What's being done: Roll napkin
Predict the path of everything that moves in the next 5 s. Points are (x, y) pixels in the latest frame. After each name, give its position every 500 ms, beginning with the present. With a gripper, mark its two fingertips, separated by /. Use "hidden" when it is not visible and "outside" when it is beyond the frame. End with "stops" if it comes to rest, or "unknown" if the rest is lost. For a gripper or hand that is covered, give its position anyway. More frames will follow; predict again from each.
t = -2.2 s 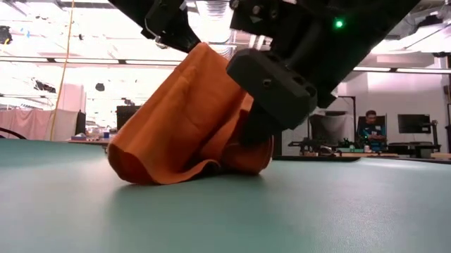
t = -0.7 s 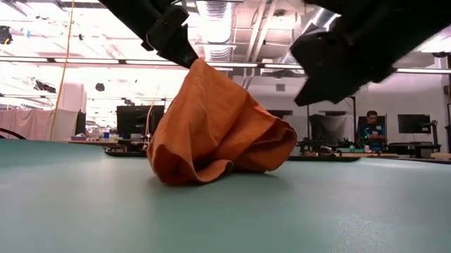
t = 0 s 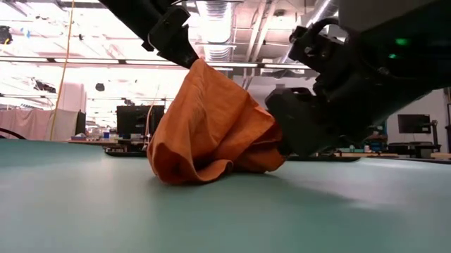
orange cloth napkin: (214, 131) (214, 131) (213, 131) (207, 122) (199, 111) (190, 100) (180, 89) (179, 80) (175, 76) (130, 80) (176, 91)
robot's left gripper: (206, 69)/(206, 69) (206, 69)/(206, 69) (206, 69)/(206, 69) (205, 64)/(205, 64) (195, 28)/(195, 28) (195, 27)/(195, 27) (191, 19)/(191, 19) outside outside outside outside
robot's right gripper: (274, 155)/(281, 153) (266, 160)/(273, 158) (260, 145)/(268, 143) (261, 121)/(268, 120) (261, 106)/(269, 106) (250, 84)/(258, 84) (235, 27)/(241, 26) (244, 24)/(251, 24) outside outside (217, 2)/(236, 13)

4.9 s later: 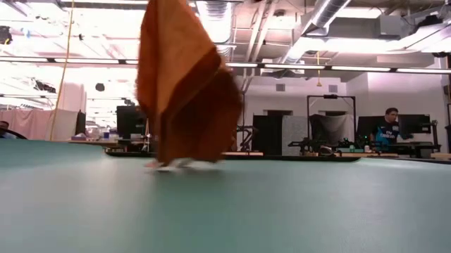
orange cloth napkin: (187, 91) (132, 91) (188, 99) (172, 91) (175, 89) (187, 94) (200, 102) (194, 104) (202, 103) (207, 98) (202, 97)
robot's left gripper: outside outside outside outside outside outside (204, 6)/(204, 6) (204, 2)/(204, 2) outside outside outside
robot's right gripper: outside/(247, 5) (199, 21)/(219, 30) (179, 53)/(199, 54) (197, 59)/(215, 54) (188, 63)/(207, 61) (181, 58)/(201, 59) (179, 55)/(200, 56) (169, 66)/(189, 67) (185, 66)/(205, 65) (203, 90)/(220, 87) (212, 99)/(225, 94)

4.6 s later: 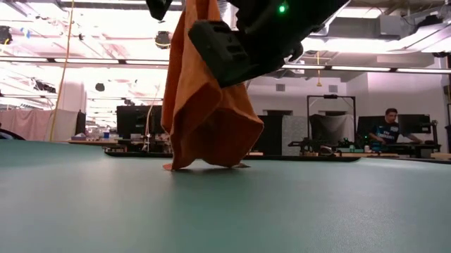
orange cloth napkin: (207, 96) (201, 97) (195, 97) (194, 97) (192, 97) (195, 107) (197, 111) (197, 112) (195, 109) (202, 101) (218, 90)
robot's left gripper: outside outside outside outside outside (192, 17)/(192, 17) (195, 23)/(195, 23) (195, 24)/(195, 24) (197, 20)/(197, 20) (195, 14)/(195, 14) outside
robot's right gripper: (206, 91)/(222, 86) (212, 99)/(225, 93) (213, 91)/(228, 88) (207, 76)/(224, 75) (223, 97)/(237, 93) (258, 102)/(271, 97) (237, 81)/(254, 83) (201, 129)/(221, 130) (205, 137)/(219, 136) (218, 103)/(218, 103) (263, 44)/(263, 44)

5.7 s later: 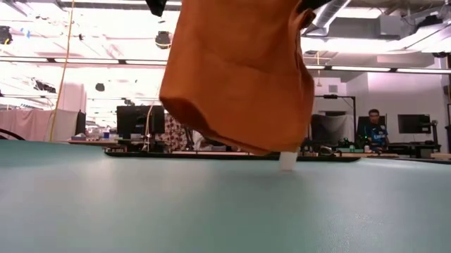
orange cloth napkin: (239, 74) (255, 90) (254, 100) (226, 116) (206, 129) (185, 142) (163, 157) (156, 160) (156, 150) (153, 147) (150, 144)
robot's left gripper: outside (212, 40)/(212, 40) (212, 53)/(212, 53) (194, 78)/(194, 78) (180, 105)/(180, 105) (128, 121)/(128, 121) (75, 141)/(75, 141) (82, 132)/(82, 132) (88, 108)/(88, 108) (95, 93)/(95, 93) (96, 82)/(96, 82)
robot's right gripper: (297, 17)/(297, 17) (291, 30)/(291, 30) (275, 46)/(275, 46) (251, 82)/(251, 82) (230, 100)/(230, 100) (230, 125)/(230, 125) (242, 163)/(240, 158) (221, 140)/(220, 133) (156, 143)/(162, 137) (147, 134)/(163, 127) (165, 148)/(171, 145)

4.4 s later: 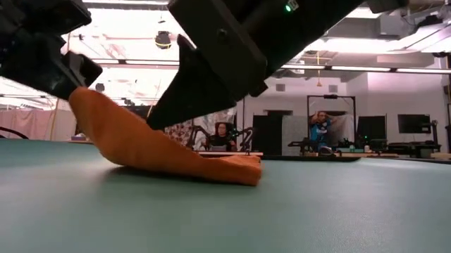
orange cloth napkin: (154, 148) (150, 144) (150, 143) (159, 148) (168, 154) (168, 154) (168, 154) (171, 153) (167, 155) (164, 158) (162, 167)
robot's left gripper: (91, 102)/(91, 102) (98, 84)/(98, 84) (68, 118)/(58, 118) (88, 111)/(80, 113) (85, 125)/(76, 130) (95, 136)/(86, 140) (99, 167)/(91, 172) (108, 164)/(104, 166) (111, 130)/(111, 130) (60, 137)/(60, 137) (21, 172)/(21, 172)
robot's right gripper: (143, 129)/(160, 123) (159, 144)/(171, 139) (170, 150)/(170, 149) (189, 170)/(190, 170) (193, 173)/(194, 173) (192, 172)/(193, 172) (192, 172)/(193, 172) (193, 173)/(193, 172) (193, 173)/(193, 172) (197, 176)/(198, 175) (209, 182)/(210, 182)

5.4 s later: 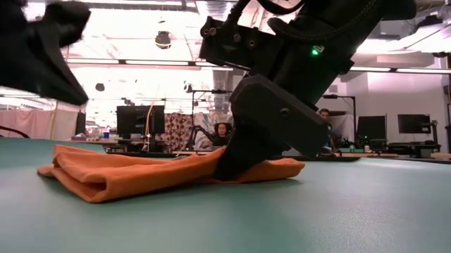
orange cloth napkin: (161, 174) (161, 174) (163, 177) (164, 178) (165, 177) (164, 179) (163, 181) (164, 180) (165, 180) (170, 180) (173, 180)
robot's left gripper: (87, 103)/(87, 103) (65, 171)/(65, 171) (62, 174)/(62, 174) (82, 168)/(82, 168) (85, 180)/(85, 180) (94, 141)/(94, 141) (42, 142)/(42, 142) (39, 141)/(39, 141) (63, 134)/(38, 145) (74, 145)/(52, 157) (75, 155)/(74, 155)
robot's right gripper: (212, 184)/(212, 183) (209, 183)/(211, 181) (210, 164)/(208, 149) (129, 161)/(133, 142) (134, 197)/(133, 174) (167, 213)/(167, 211) (192, 221)/(191, 220) stops

